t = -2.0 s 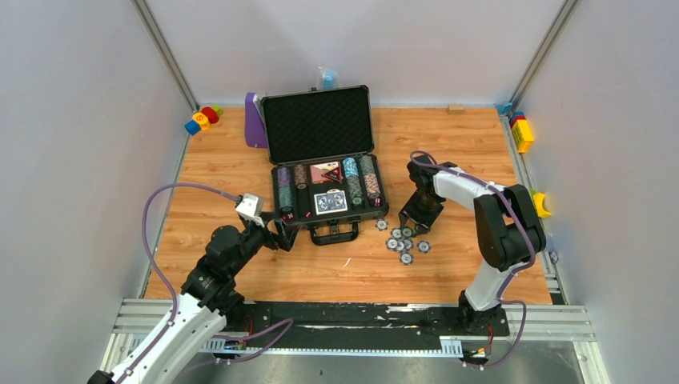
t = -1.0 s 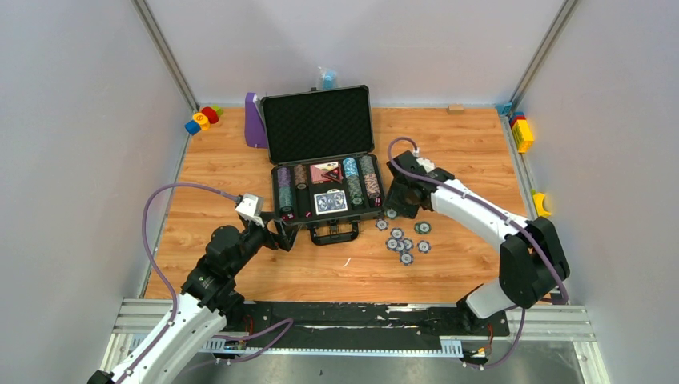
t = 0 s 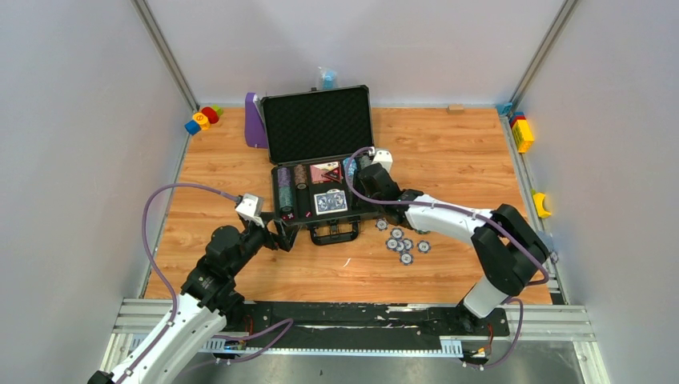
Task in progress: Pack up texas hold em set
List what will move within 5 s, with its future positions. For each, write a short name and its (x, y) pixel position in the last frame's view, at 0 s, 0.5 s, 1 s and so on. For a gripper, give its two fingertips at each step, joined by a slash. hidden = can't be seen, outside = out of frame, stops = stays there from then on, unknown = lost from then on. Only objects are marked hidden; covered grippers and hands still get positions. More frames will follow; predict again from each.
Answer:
green poker chip: (422, 227) (422, 227) (422, 227) (422, 227) (422, 227) (422, 227) (422, 227) (422, 227) (421, 226) (416, 219) (411, 212)
robot's right gripper: (352, 194)/(365, 195) (350, 195)/(370, 195) (393, 189)/(414, 195) (423, 207)/(448, 225) (420, 216)/(444, 234) (415, 218)/(437, 234) (414, 223)/(434, 236) (414, 224)/(431, 235) (416, 226)/(425, 232) (416, 216)/(425, 222) (395, 207)/(406, 211)

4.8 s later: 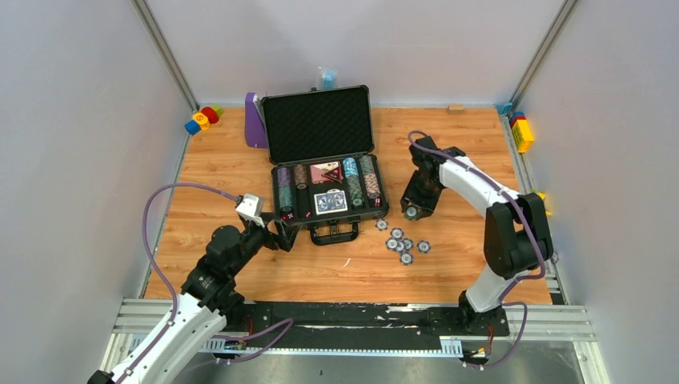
green poker chip: (411, 212) hidden hidden hidden hidden (358, 203) hidden (358, 204) stops
robot's right gripper: (405, 212)/(415, 217) (371, 199)/(382, 202) (355, 203)/(366, 204) (355, 203)/(366, 203) (353, 198)/(364, 198) (353, 195)/(364, 195) (353, 198)/(364, 198) (353, 198)/(366, 198) (363, 203)/(363, 203) stops

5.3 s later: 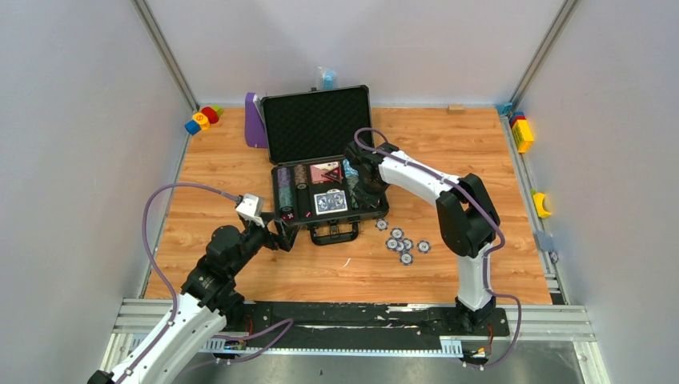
robot's right gripper: (362, 208)/(362, 208) (360, 208)/(360, 208) (362, 205)/(362, 205) (394, 212)/(395, 212) (397, 217)/(425, 222) (384, 229)/(413, 228) (375, 226)/(401, 223) (365, 226)/(391, 221) (365, 227)/(387, 222) (370, 229)/(391, 224) (373, 226)/(387, 223)

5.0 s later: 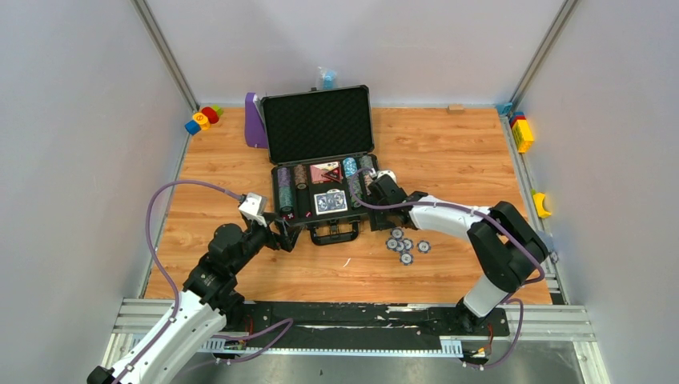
robot's left gripper: (278, 214)/(303, 224) (278, 214)/(303, 224) (278, 214)/(303, 224) (278, 214)/(303, 224) (277, 214)/(303, 224) (277, 214)/(302, 224) (277, 214)/(302, 223) (277, 214)/(302, 223) (275, 213)/(301, 222) (257, 217)/(285, 217) (246, 218)/(275, 214)
robot's right gripper: (373, 226)/(386, 223) (376, 228)/(385, 227) (381, 232)/(388, 231) (389, 226)/(400, 226) (389, 232)/(407, 232) (392, 233)/(406, 233) (395, 233)/(405, 233) (391, 222)/(402, 222) (345, 198)/(355, 197) (306, 189)/(316, 187) (298, 189)/(308, 187)

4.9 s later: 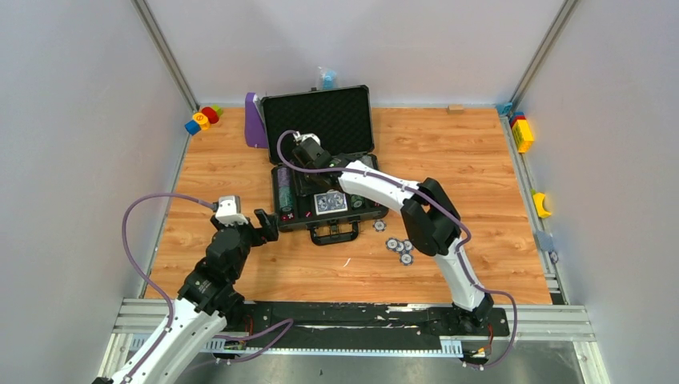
robot's left gripper: (247, 218)/(276, 214) (248, 219)/(276, 215) (260, 218)/(288, 218) (282, 205)/(308, 212) (297, 202)/(300, 204) (302, 201)/(302, 201) (303, 201)/(303, 201) (302, 198)/(302, 198) (300, 192)/(300, 192) (298, 188)/(300, 192) (276, 173)/(303, 191)
robot's right gripper: (299, 189)/(308, 187) (291, 189)/(308, 185) (348, 181)/(365, 179) (381, 207)/(398, 205) (383, 209)/(399, 208) (383, 209)/(398, 208) (382, 209)/(398, 208) (382, 209)/(398, 207) (383, 209)/(398, 207) (383, 209)/(401, 208) (390, 217)/(419, 221)

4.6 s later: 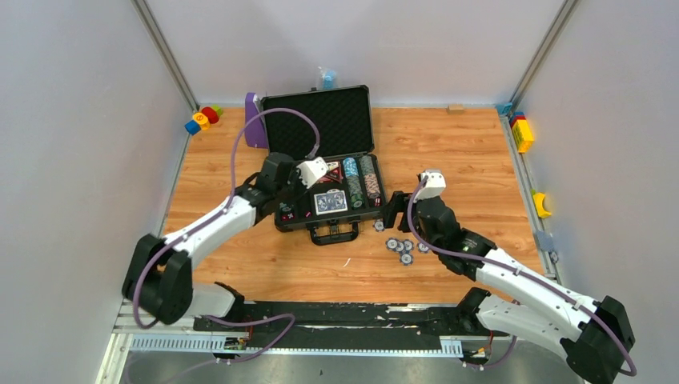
grey and white poker chip: (423, 246) (423, 246) (423, 246) (423, 246) (422, 246) (421, 245) hidden hidden hidden (543, 313) (543, 313)
robot's left gripper: (296, 184)/(301, 191) (269, 179)/(299, 191) (266, 194)/(295, 197) (265, 208)/(293, 210) (264, 214)/(293, 216) (266, 214)/(294, 216) (267, 213)/(295, 216) (275, 214)/(302, 219) stops
robot's right gripper: (381, 209)/(404, 208) (394, 222)/(424, 230) (420, 213)/(448, 230) (414, 220)/(440, 236) (414, 235)/(437, 248) (416, 242)/(431, 251) (418, 243)/(426, 248) (418, 236)/(430, 243) (413, 229)/(438, 245) (391, 241)/(419, 252) (388, 245)/(415, 252)

